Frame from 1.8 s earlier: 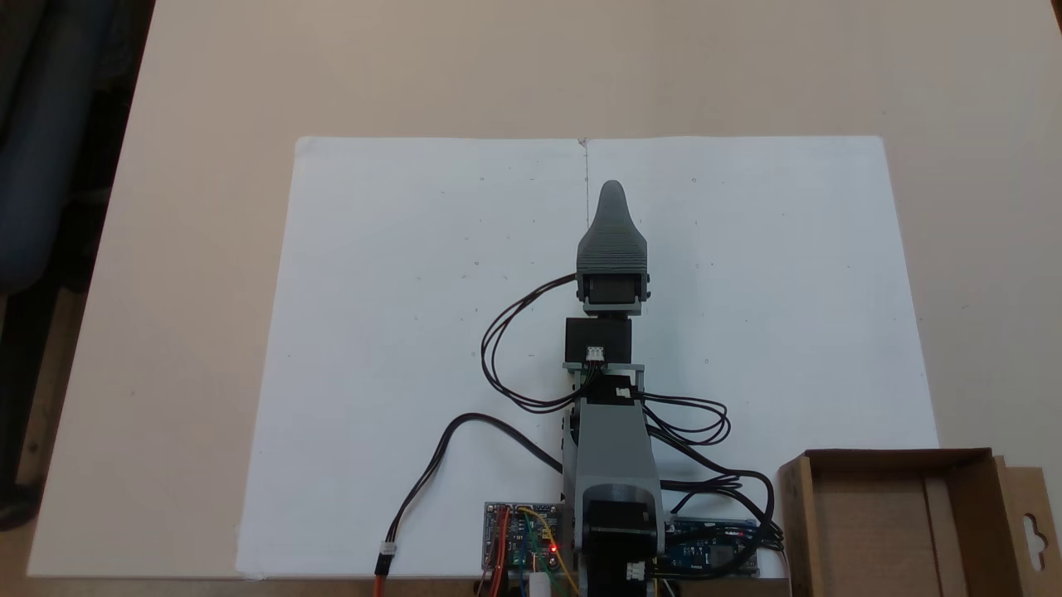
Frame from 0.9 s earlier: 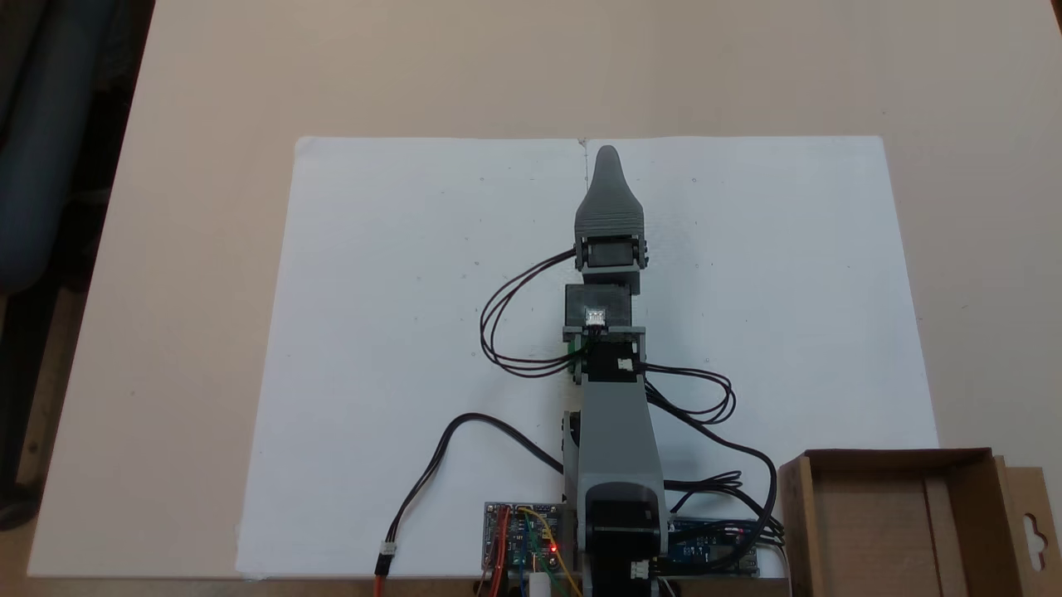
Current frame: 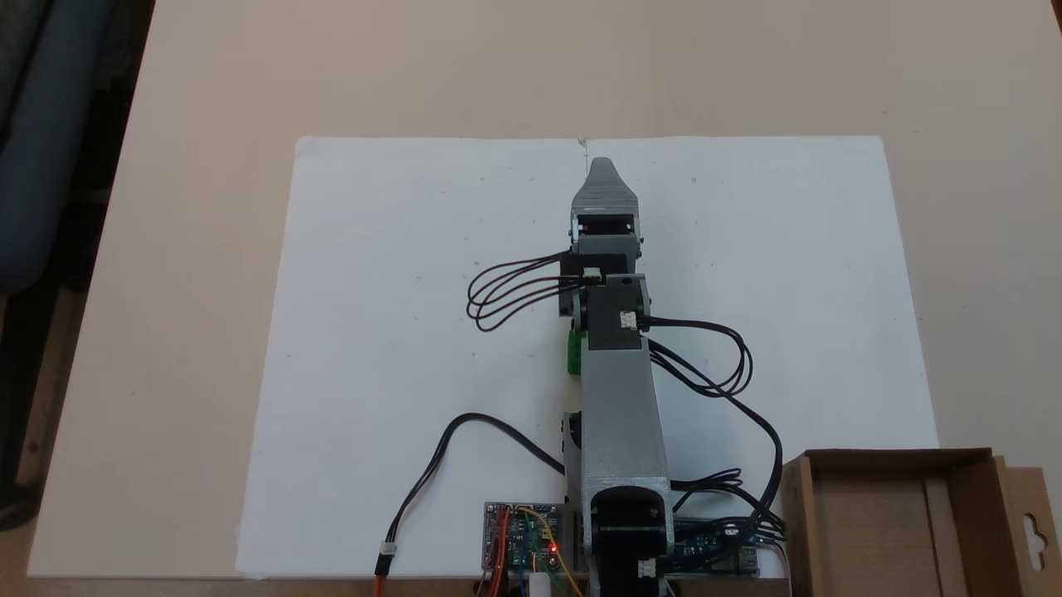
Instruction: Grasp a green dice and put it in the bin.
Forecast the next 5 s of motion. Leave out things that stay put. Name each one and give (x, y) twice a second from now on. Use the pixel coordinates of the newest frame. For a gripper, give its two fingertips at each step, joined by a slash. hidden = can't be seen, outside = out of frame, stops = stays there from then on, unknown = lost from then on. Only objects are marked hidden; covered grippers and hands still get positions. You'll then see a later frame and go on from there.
gripper: (589, 135)/(586, 190) (603, 156)/(598, 219) (611, 166)/(604, 231) (624, 179)/(614, 245) (618, 224)/(610, 287) (606, 274)/(601, 334) (605, 258)/(600, 319) (604, 270)/(599, 332) (587, 277)/(589, 339) stops

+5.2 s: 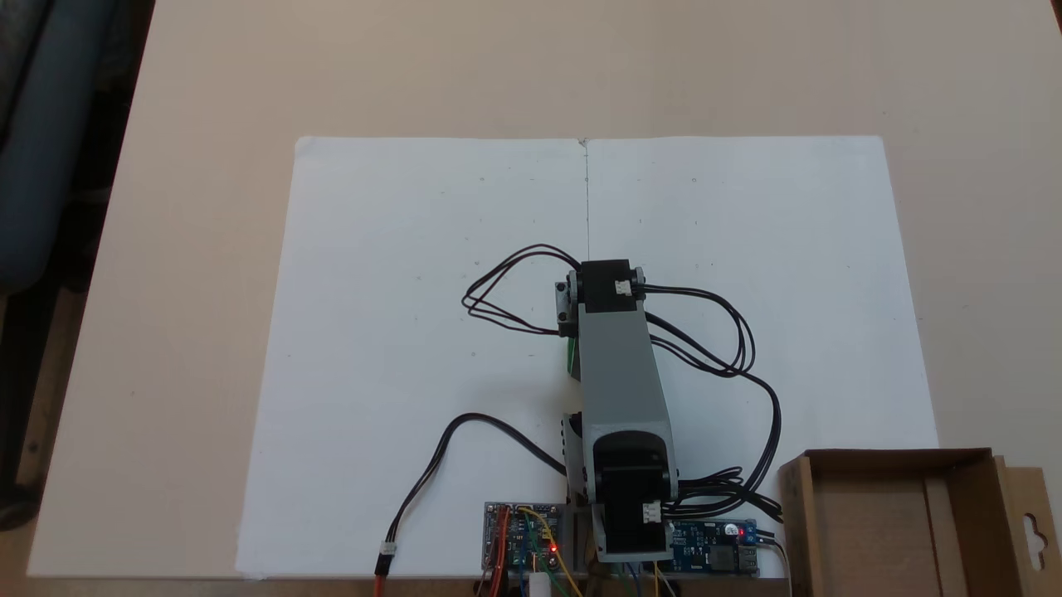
green dice: (591, 352) (591, 352) hidden hidden hidden hidden hidden hidden hidden (931, 537) (931, 537)
gripper: (589, 282)/(585, 340) (588, 290)/(583, 347) (584, 296)/(581, 350) (582, 309)/(580, 350) (581, 318)/(579, 345) (654, 190)/(644, 220) (866, 251)/(839, 278) (990, 456)/(949, 467) (1007, 495)/(950, 507) (1013, 288)/(949, 317) (737, 50)/(712, 118)

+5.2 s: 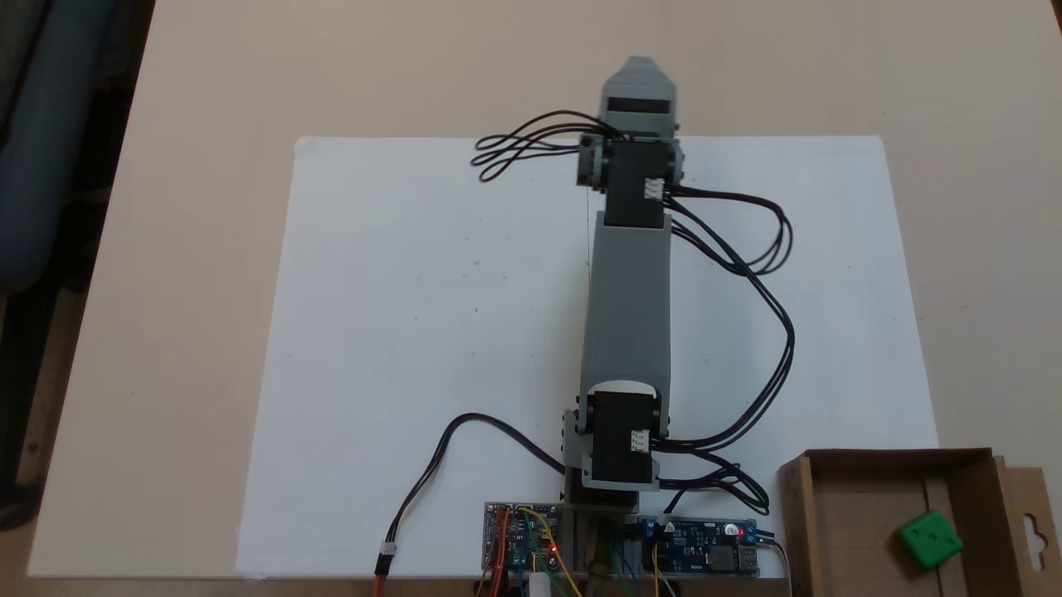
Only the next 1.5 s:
gripper: (624, 38)/(617, 109) (595, 95)/(592, 156) (597, 173)/(593, 223) (598, 186)/(594, 225)

